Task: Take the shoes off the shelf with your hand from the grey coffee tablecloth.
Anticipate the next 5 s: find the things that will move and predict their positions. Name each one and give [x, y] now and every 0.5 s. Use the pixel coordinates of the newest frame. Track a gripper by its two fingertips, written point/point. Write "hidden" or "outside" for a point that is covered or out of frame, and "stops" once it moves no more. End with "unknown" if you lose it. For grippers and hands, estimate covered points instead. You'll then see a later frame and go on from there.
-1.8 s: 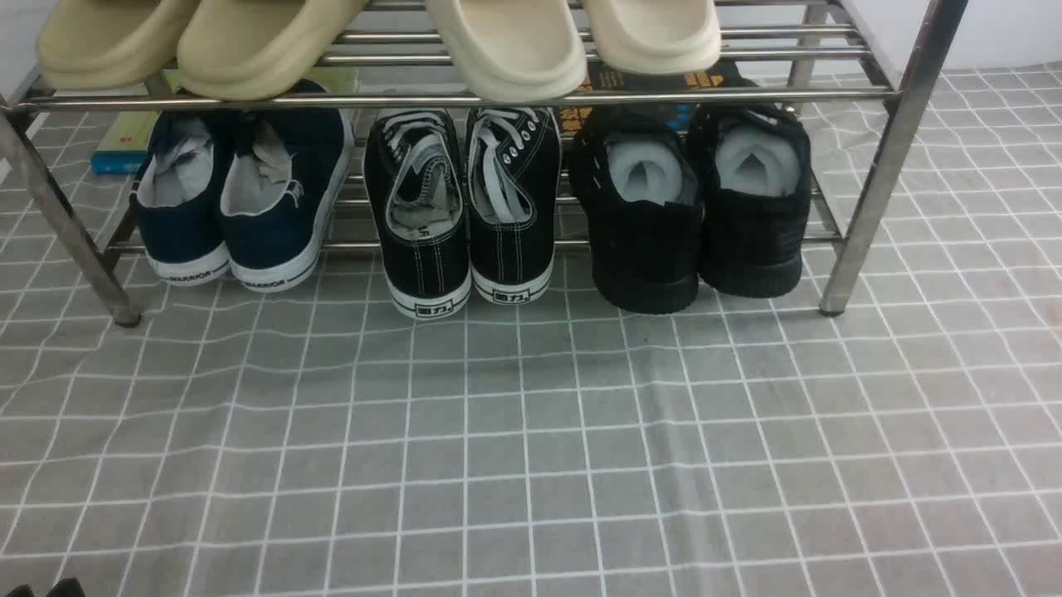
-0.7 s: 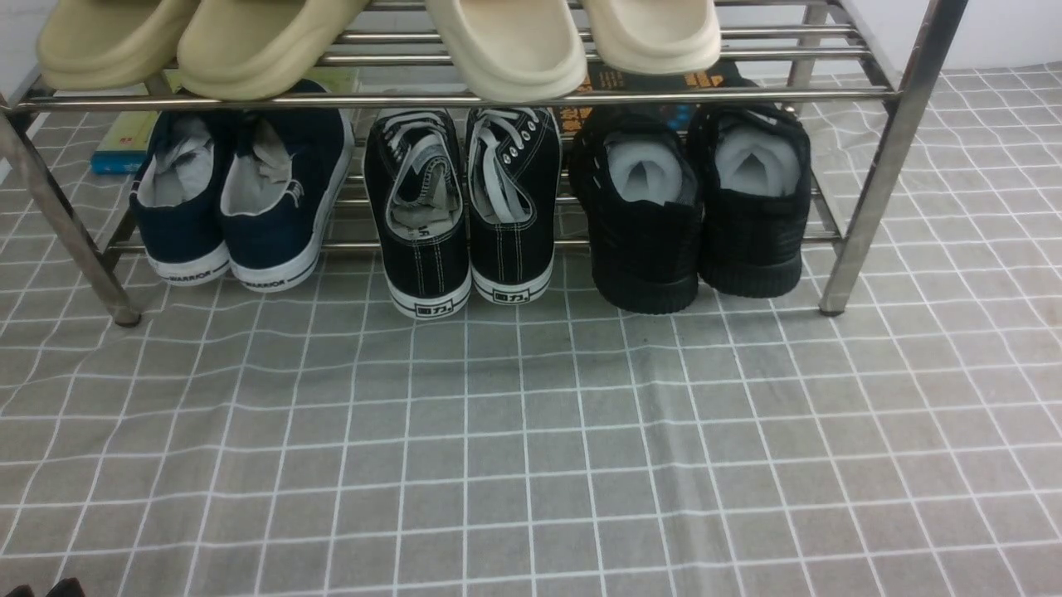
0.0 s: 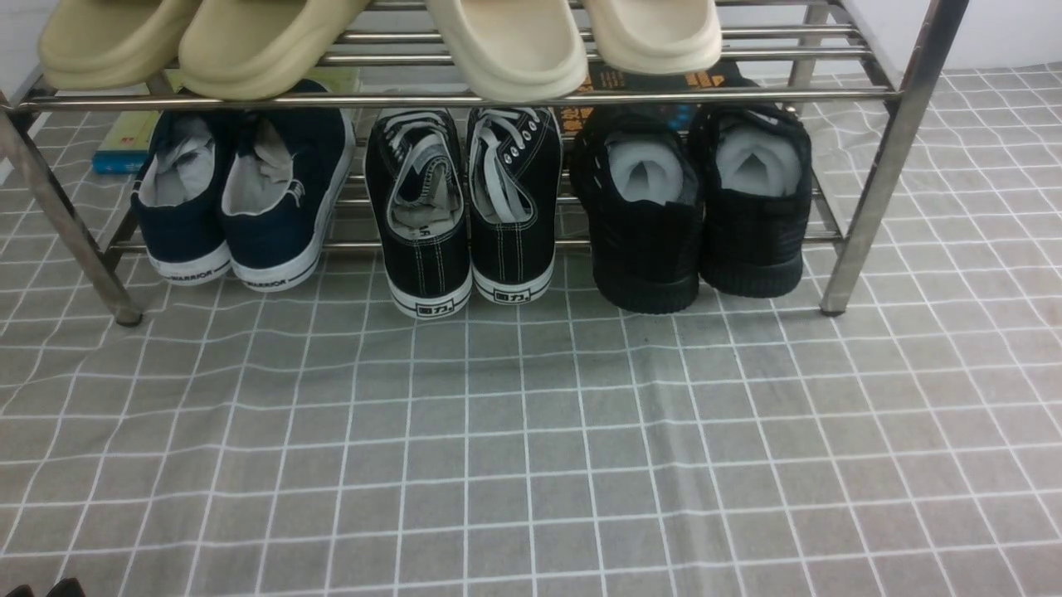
black knit sneaker: [639, 202] [639, 202] [639, 202] [639, 202] [639, 202] [639, 202] [639, 205] [655, 216] [682, 234] [722, 358] [726, 436]
robot's right gripper: outside outside [968, 496]/[993, 496] [837, 402]/[889, 390] [744, 371]/[801, 336] [666, 265]/[722, 234] [593, 208]/[645, 179] [590, 238]/[621, 219] [653, 210]/[655, 209] [696, 295]/[699, 293] [699, 443]/[703, 441]

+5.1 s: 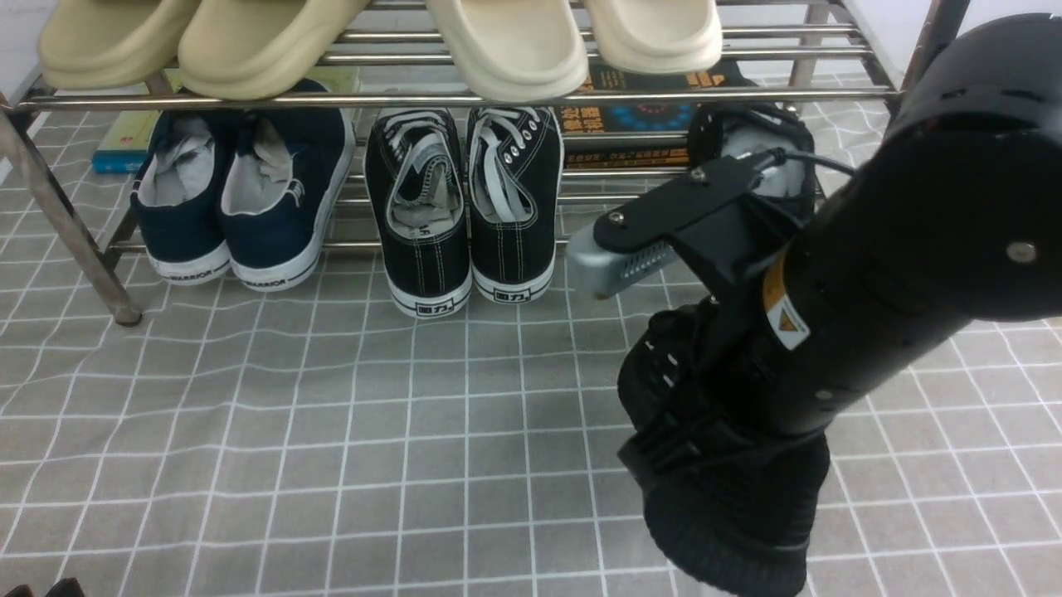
black knit sneaker: [725, 448] [728, 451] [672, 413] [664, 417] [655, 421] stops
black knit sneaker: [752, 189] [752, 189] [752, 189] [752, 189] [752, 189] [752, 189] [780, 217] [804, 297] [817, 393] [815, 430] [811, 433]
robot's right gripper: [694, 435]/[698, 433] [695, 435]/[699, 433] [646, 398]/[650, 396] [625, 409]/[631, 405] [664, 288]/[730, 253] [716, 204]/[777, 181] [734, 227]/[738, 226] [809, 348]/[812, 347] [797, 449]/[800, 448] [783, 480]/[796, 473] [862, 395]/[901, 375]

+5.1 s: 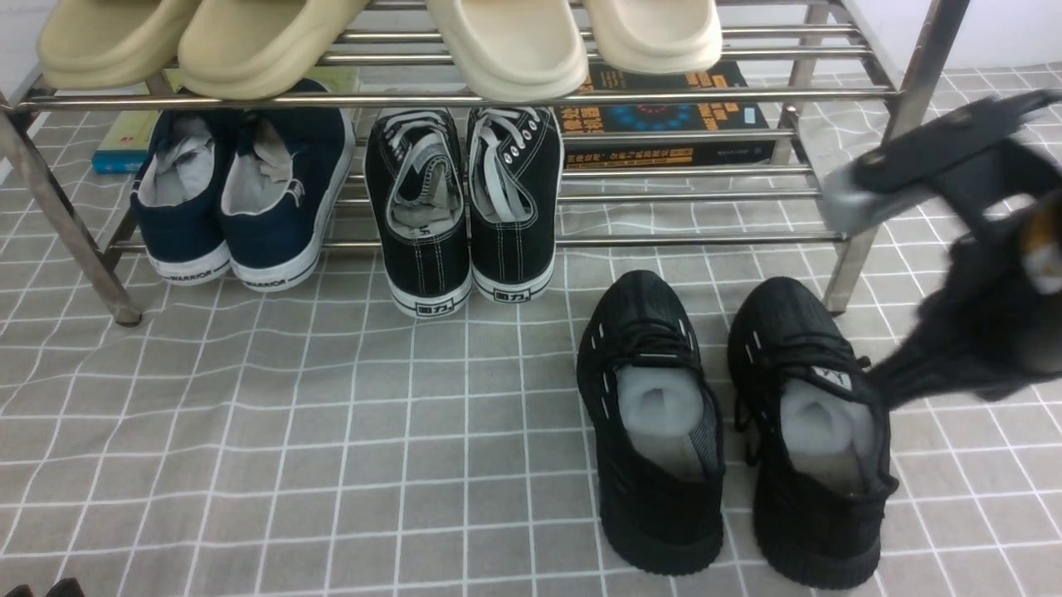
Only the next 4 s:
robot's right gripper: [929, 369]/[944, 362] outside outside outside [1050, 518]/[1052, 516] outside outside stops

